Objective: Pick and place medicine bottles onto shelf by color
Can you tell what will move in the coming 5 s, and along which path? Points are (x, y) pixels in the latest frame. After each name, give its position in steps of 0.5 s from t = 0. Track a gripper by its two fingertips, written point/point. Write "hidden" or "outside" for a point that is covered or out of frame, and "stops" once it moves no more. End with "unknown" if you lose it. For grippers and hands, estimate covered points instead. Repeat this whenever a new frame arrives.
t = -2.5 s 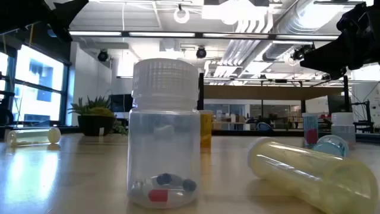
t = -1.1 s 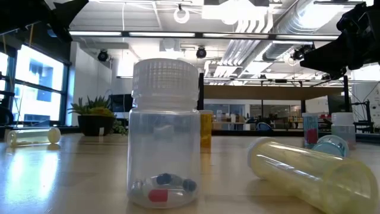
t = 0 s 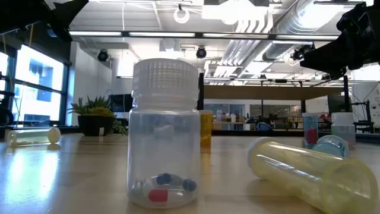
robot's left gripper: outside outside outside outside outside outside outside outside (89, 4)/outside (90, 4)/outside (92, 8)/outside
robot's right gripper: (303, 59)/(300, 65) (303, 59)/(300, 65) (303, 59)/(300, 65) (303, 59)/(300, 65) (301, 60)/(299, 66) (298, 52)/(298, 59) (299, 33)/(298, 45) (296, 29)/(296, 40) (298, 53)/(299, 62) (296, 82)/(302, 90) (301, 97)/(306, 104)

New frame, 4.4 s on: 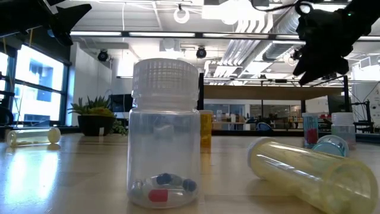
blue bottle with red pills: (311, 130) (311, 130) (311, 130) (311, 130) (311, 130) (309, 129) (292, 110) (254, 51) (256, 46) (264, 45) (278, 54)
robot's left gripper: (89, 4)/outside (91, 8)/outside (92, 10)/outside (93, 12)/outside (93, 12)/outside (93, 12)/outside (93, 13)/outside (95, 19)/(90, 6) stops
robot's right gripper: (295, 78)/(300, 86) (301, 95)/(306, 102) (303, 105)/(306, 110) (307, 119)/(309, 121) (308, 121)/(310, 123) (307, 121)/(308, 122) (290, 98)/(291, 101) (256, 40)/(257, 44) (249, 32)/(252, 34) (264, 40)/(268, 40) (277, 50)/(281, 50)

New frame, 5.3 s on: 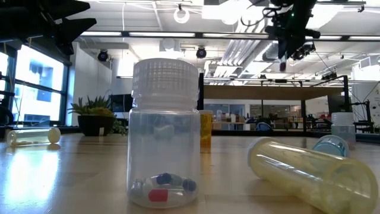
blue bottle with red pills: (283, 62) (292, 78) (292, 84) (293, 85) (292, 84) (290, 83) (292, 83) (287, 83) (280, 83) (276, 83) (273, 83)
robot's right gripper: (280, 60)/(285, 60) (289, 75)/(294, 75) (288, 82)/(293, 81) (289, 81)/(295, 81) (287, 80)/(293, 80) (286, 80)/(292, 79) (289, 80)/(295, 79) (285, 79)/(291, 79) (274, 77)/(280, 78) (265, 77)/(271, 78) (270, 78)/(275, 80)

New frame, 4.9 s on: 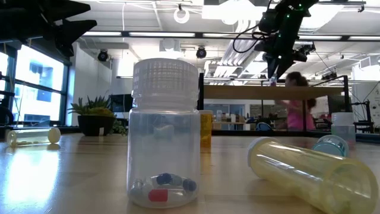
robot's left gripper: (96, 21)/(90, 8) (96, 21)/(90, 8) (96, 21)/(90, 8) (96, 21)/(90, 8) (96, 21)/(90, 8) (94, 14)/(90, 1) (103, 24)/(102, 11) (103, 49)/(103, 34) (64, 95)/(67, 82) (36, 116)/(43, 106) (26, 138)/(33, 134)
robot's right gripper: (270, 78)/(275, 80) (270, 80)/(275, 81) (270, 83)/(275, 83) (268, 83)/(275, 84) (263, 68)/(270, 70) (257, 47)/(262, 51) (249, 38)/(253, 43) (248, 35)/(251, 40) stops

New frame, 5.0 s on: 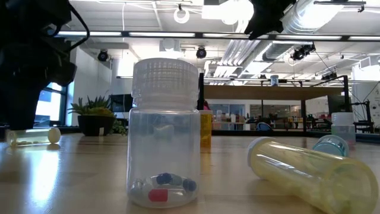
pale yellow medicine bottle: (33, 137) (34, 136) (82, 104) (130, 72) (161, 52) (166, 49) (167, 44) (168, 40) (168, 37) stops
robot's left gripper: (26, 138)/(33, 134) (21, 147)/(26, 147) (42, 144)/(44, 143) (137, 96)/(139, 90) (168, 60)/(169, 56) (170, 56)/(171, 53) (170, 55)/(171, 53) (171, 49)/(172, 48) (172, 43)/(173, 42) stops
robot's right gripper: (246, 34)/(250, 40) (246, 34)/(250, 40) (246, 34)/(250, 40) (246, 33)/(249, 39) (236, 18)/(238, 26) outside (179, 3)/(177, 11) (170, 19)/(170, 25) stops

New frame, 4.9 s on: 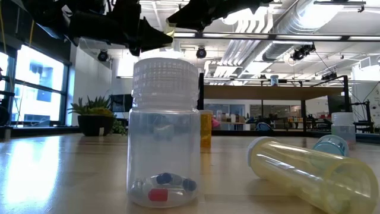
pale yellow medicine bottle: (168, 36) (174, 34) (194, 15) (213, 18) (226, 41) (240, 63) (243, 73) (245, 80) (246, 85) stops
robot's right gripper: (170, 19)/(170, 22) (173, 19)/(173, 22) (193, 3)/(195, 5) outside/(223, 0) (231, 36)/(234, 37) (237, 60)/(241, 61) (241, 68)/(245, 68) (241, 74)/(245, 75) (241, 77)/(245, 77) (241, 77)/(248, 78) (240, 71)/(247, 72)

